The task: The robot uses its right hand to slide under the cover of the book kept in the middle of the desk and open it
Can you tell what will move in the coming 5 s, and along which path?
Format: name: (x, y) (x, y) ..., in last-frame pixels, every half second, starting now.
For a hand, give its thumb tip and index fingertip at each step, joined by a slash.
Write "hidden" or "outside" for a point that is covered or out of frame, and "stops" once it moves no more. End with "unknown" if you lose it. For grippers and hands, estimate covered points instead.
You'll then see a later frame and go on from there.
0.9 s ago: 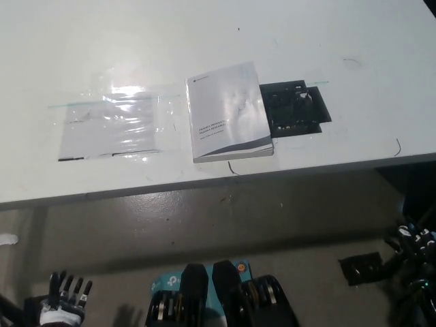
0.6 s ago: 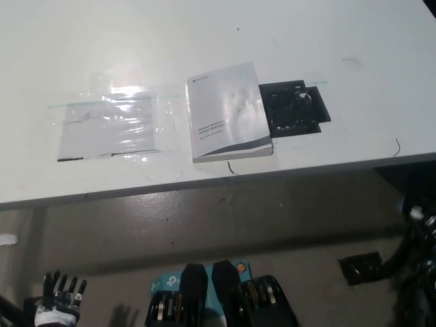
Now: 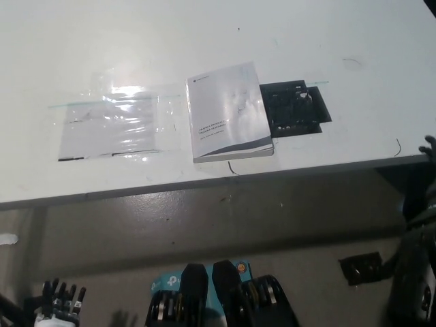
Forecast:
left robot hand: (47, 283)/(56, 280) (46, 294)/(54, 292) (44, 292)/(52, 289) (45, 291)/(53, 288) (46, 289)/(54, 287) (46, 288)/(54, 286) (46, 289)/(54, 286) (45, 288)/(54, 285) (43, 294)/(54, 291) (40, 304)/(55, 300) (40, 307)/(54, 300)
right robot hand: (420, 149)/(427, 138) (381, 69)/(426, 47) (311, 91)/(365, 64) (275, 86)/(319, 64) (252, 86)/(289, 67) (248, 89)/(285, 71) (249, 92)/(286, 74) (240, 99)/(276, 84) (222, 99)/(260, 83) (188, 85)/(229, 61) (165, 85)/(205, 57)

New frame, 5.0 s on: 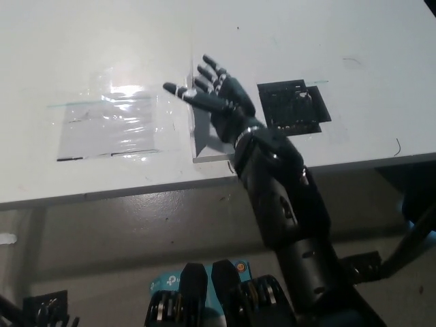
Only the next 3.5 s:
white paperback book: (225, 112) (224, 112) (198, 106) (190, 107) (185, 109) (184, 108) (196, 106) (214, 108)
left robot hand: (40, 307)/(54, 300) (46, 294)/(54, 293) (48, 290)/(57, 289) (47, 283)/(56, 282) (47, 273)/(56, 272) (48, 269)/(57, 268) (50, 277)/(58, 276) (51, 288)/(60, 288)
right robot hand: (165, 85)/(205, 57) (168, 126)/(205, 103) (142, 134)/(176, 91) (161, 159)/(155, 102) (175, 178)/(146, 117) (179, 184)/(145, 126) (181, 161)/(147, 98) (195, 125)/(164, 49)

